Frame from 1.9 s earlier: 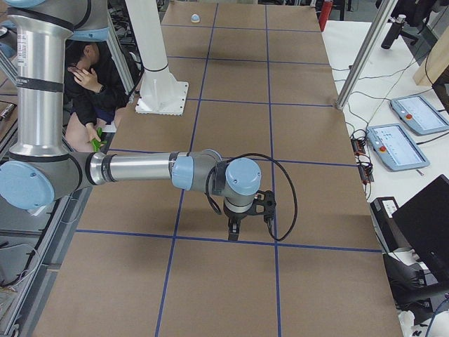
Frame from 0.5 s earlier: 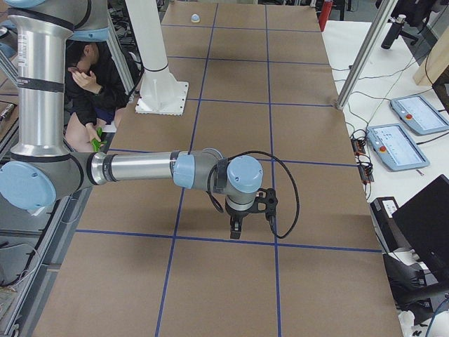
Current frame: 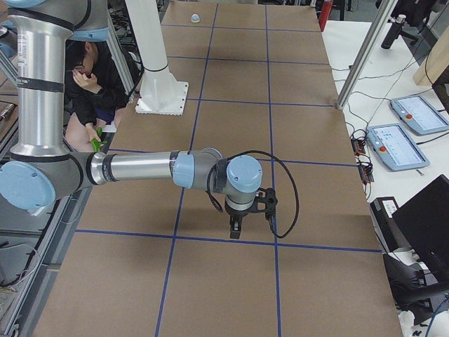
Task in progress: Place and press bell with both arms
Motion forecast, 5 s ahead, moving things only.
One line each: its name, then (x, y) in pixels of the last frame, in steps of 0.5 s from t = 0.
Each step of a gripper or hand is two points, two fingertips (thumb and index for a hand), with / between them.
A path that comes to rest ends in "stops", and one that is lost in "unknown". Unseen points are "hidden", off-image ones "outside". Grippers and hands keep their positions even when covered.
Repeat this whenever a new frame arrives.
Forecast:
hand on the right: (92, 74)/(74, 70) (95, 74)/(78, 69) (98, 74)/(82, 69) (99, 72)/(85, 69) (98, 73)/(84, 70) (93, 76)/(79, 72) (89, 79)/(75, 74) (88, 80)/(73, 75) stops
robot's left gripper: outside outside/(234, 2) outside/(224, 9) (202, 2)/(213, 9) (192, 12)/(204, 16) (187, 17)/(199, 19) (188, 14)/(200, 16) stops

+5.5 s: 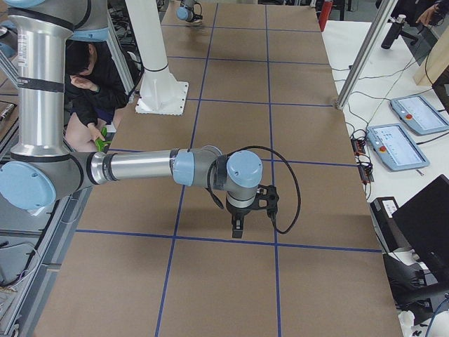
small blue and white bell: (195, 18) (194, 14) (193, 10) (186, 7) (178, 6) (174, 14) (170, 21) (167, 29) (173, 36) (192, 43) (211, 51)
hand on the right: (86, 80)/(71, 77) (86, 80)/(73, 75) (87, 81)/(75, 73) (87, 81)/(75, 73) (88, 81)/(76, 74) (86, 84)/(76, 78) (84, 87)/(76, 82) (83, 92)/(75, 89) (85, 98)/(75, 97) stops
robot's left gripper: (190, 14)/(200, 16) (191, 14)/(198, 15) (188, 6)/(196, 8) (179, 0)/(188, 3) (174, 1)/(183, 5) (173, 7)/(181, 13) (169, 17)/(176, 23) (164, 24)/(171, 30) (170, 34)/(176, 39) (189, 39)/(194, 45) (216, 45)/(218, 52)

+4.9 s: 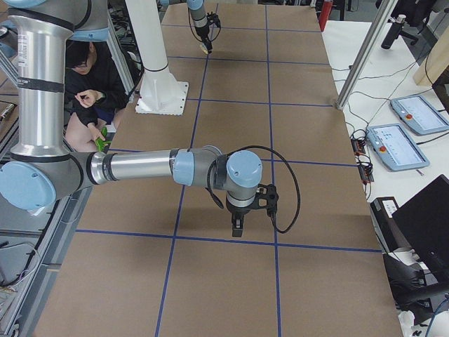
small blue and white bell: (206, 48) (223, 60) (241, 71) (258, 83) (264, 90) (267, 95) (268, 99) (268, 101) (268, 102) (268, 102) hidden
hand on the right: (83, 97)/(76, 95) (83, 96)/(77, 96) (84, 96)/(78, 96) (84, 95)/(79, 96) (84, 95)/(79, 96) (84, 95)/(78, 95) (84, 95)/(77, 94) (84, 97)/(78, 96) (86, 101)/(81, 102) (88, 104)/(84, 108) (92, 112)/(88, 117)
robot's left gripper: (208, 45)/(211, 51) (233, 45)/(232, 52) (252, 63)/(249, 69) (263, 81)/(260, 87) (269, 89)/(267, 95) (273, 94)/(270, 100) (273, 96)/(271, 102) (273, 98)/(271, 104) (274, 95)/(271, 104) (284, 87)/(281, 96) (294, 73)/(292, 83)
robot's right gripper: (237, 205)/(236, 231) (238, 206)/(237, 231) (239, 205)/(239, 230) (239, 204)/(239, 230) (240, 204)/(240, 229) (240, 204)/(240, 229) (240, 204)/(240, 230) (239, 204)/(240, 230) (241, 203)/(241, 228) (246, 195)/(248, 219) (261, 176)/(267, 198)

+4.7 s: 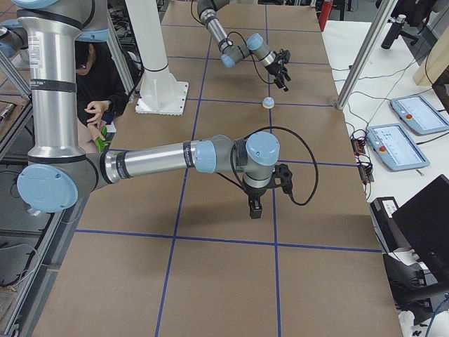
hand on the right: (88, 106)/(86, 110) (94, 117)/(90, 122) (98, 126)/(94, 131) (98, 131)/(97, 139) (96, 132)/(97, 141) (93, 129)/(92, 138) (89, 127)/(88, 135) (88, 126)/(86, 133) stops
robot's left gripper: (290, 81)/(287, 90) (294, 68)/(292, 77) (289, 52)/(286, 61) (285, 29)/(281, 38) (281, 17)/(276, 26) (276, 13)/(271, 22) (267, 13)/(263, 21) stops
robot's right gripper: (249, 190)/(253, 214) (269, 161)/(275, 181) (276, 127)/(279, 142) (273, 109)/(273, 116) (270, 101)/(270, 101) (267, 97)/(267, 97) (268, 96)/(268, 96) (270, 96)/(270, 96) (270, 97)/(270, 97) stops

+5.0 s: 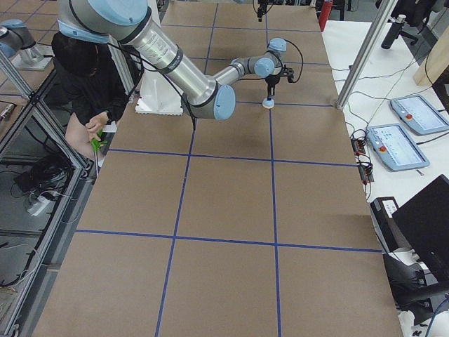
robot's left gripper: (265, 12)/(260, 20) (265, 12)/(260, 20) (265, 10)/(260, 18) outside/(257, 3) outside outside outside outside outside outside outside
robot's right gripper: (269, 100)/(269, 100) (271, 95)/(271, 95) (276, 84)/(277, 89) (281, 104)/(284, 117) (276, 137)/(281, 153) (267, 170)/(272, 189) (251, 199)/(257, 223) (240, 214)/(243, 239) (240, 211)/(242, 236) (241, 205)/(243, 229) (239, 206)/(240, 231)

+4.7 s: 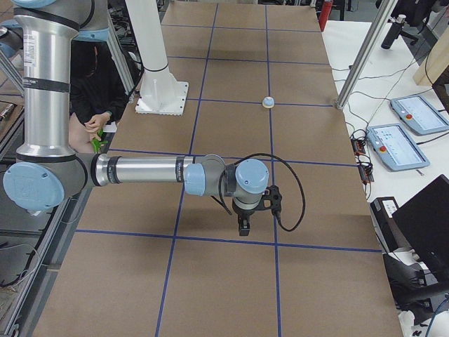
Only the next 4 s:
hand on the right: (87, 124)/(86, 129) (88, 124)/(88, 130) (88, 124)/(91, 131) (88, 124)/(91, 131) (88, 124)/(91, 130) (88, 124)/(91, 129) (88, 123)/(91, 128) (88, 123)/(91, 127) (85, 112)/(81, 118)
robot's right gripper: (240, 205)/(242, 230) (238, 207)/(240, 231) (237, 209)/(238, 234) stops

